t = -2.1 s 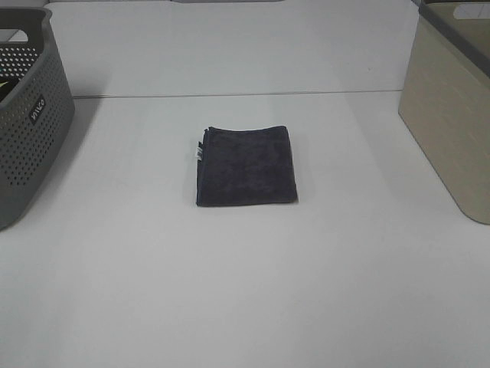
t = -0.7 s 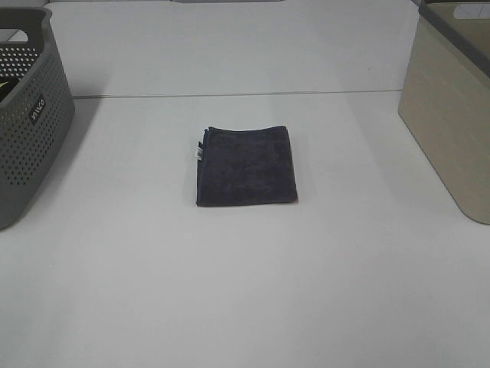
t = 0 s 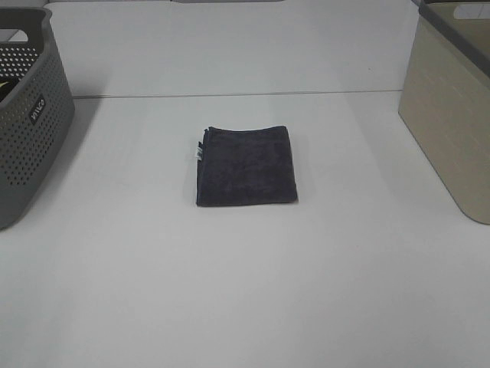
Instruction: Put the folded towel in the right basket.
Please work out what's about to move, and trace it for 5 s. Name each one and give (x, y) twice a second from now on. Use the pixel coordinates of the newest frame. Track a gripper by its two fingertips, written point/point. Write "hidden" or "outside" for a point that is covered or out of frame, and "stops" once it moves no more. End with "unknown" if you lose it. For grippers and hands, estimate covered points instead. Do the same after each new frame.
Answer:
dark folded towel: (247, 166) (247, 166) (247, 166) (247, 166) (247, 166) (247, 166) (247, 166) (247, 166) (247, 166) (260, 150) (287, 116)
black robot gripper: outside outside outside outside outside outside (348, 53)/(392, 56) (294, 117)/(330, 124) (278, 144)/(308, 154) (282, 133)/(306, 142) (303, 89)/(318, 95)

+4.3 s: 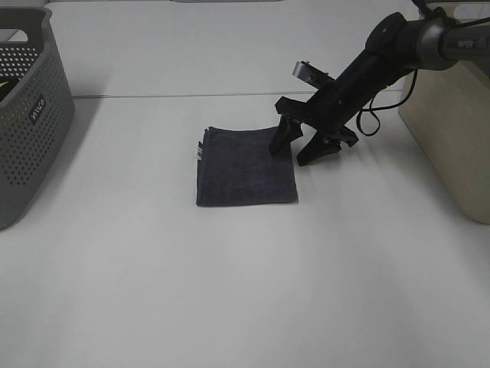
dark folded towel: (247, 166) (274, 132) (302, 98) (341, 51) (456, 14) (482, 42) hidden hidden hidden hidden hidden
black robot gripper: (273, 153)/(300, 164) (293, 110)/(312, 117) (314, 66)/(325, 70) outside outside outside outside outside outside outside outside

